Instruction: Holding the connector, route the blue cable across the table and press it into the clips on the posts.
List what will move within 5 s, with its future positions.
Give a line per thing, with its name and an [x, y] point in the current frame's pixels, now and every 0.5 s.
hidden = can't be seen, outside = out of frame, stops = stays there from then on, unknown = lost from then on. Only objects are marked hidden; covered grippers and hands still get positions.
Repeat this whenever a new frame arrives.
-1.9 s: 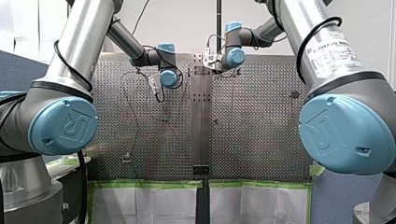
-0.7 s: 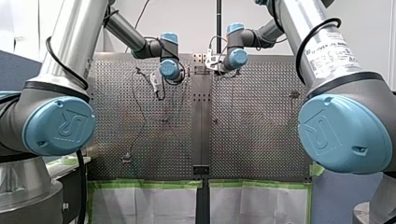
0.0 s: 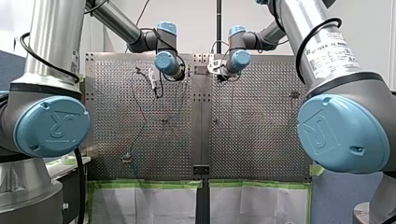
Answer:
robot's left gripper: [181, 73] [188, 69] [201, 68] [202, 65] [206, 70] [203, 75] [200, 75] [201, 73] [203, 74] [204, 80] [204, 89]
robot's right gripper: [219, 78] [225, 84] [230, 85] [234, 88] [237, 90] [237, 90] [237, 90] [237, 90] [238, 90] [237, 95] [238, 102]

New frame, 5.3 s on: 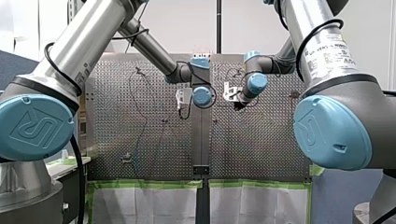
blue cable with connector: [166, 110] [167, 111] [168, 111] [169, 112] [170, 112] [172, 112] [172, 111] [173, 111] stops
robot's left gripper: [204, 94] [203, 118] [203, 128] [206, 121] [206, 122] [203, 117] [201, 116] [203, 118] [210, 113] [219, 114] [233, 116]
robot's right gripper: [236, 106] [237, 109] [239, 112] [241, 116] [247, 117] [250, 115] [253, 111] [254, 111] [259, 113] [262, 115] [263, 115]

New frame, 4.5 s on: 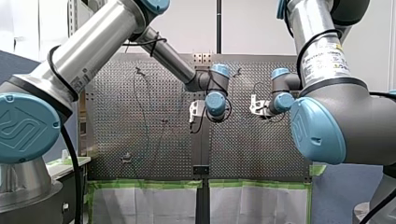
robot's left gripper: [219, 114] [234, 117] [234, 124] [237, 126] [236, 124] [234, 126] [236, 126] [237, 118] [238, 105] [237, 94] [238, 88]
robot's right gripper: [262, 115] [263, 115] [263, 115] [263, 115] [263, 115] [262, 115] [262, 115] [260, 109] [258, 89] [260, 78] [260, 71]

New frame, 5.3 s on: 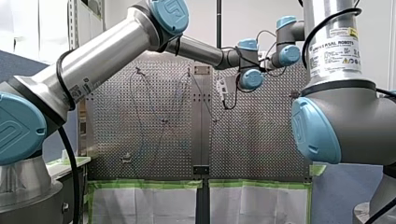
robot's left gripper: [239, 80] [236, 80] [232, 80] [229, 77] [222, 79] [226, 81] [226, 84] [230, 78] [236, 73] [232, 64] [228, 54]

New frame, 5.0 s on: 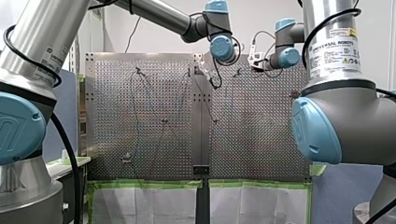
robot's left gripper: [228, 54] [221, 65] [215, 74] [199, 85] [188, 93] [184, 99] [182, 106] [176, 112] [171, 116] stops

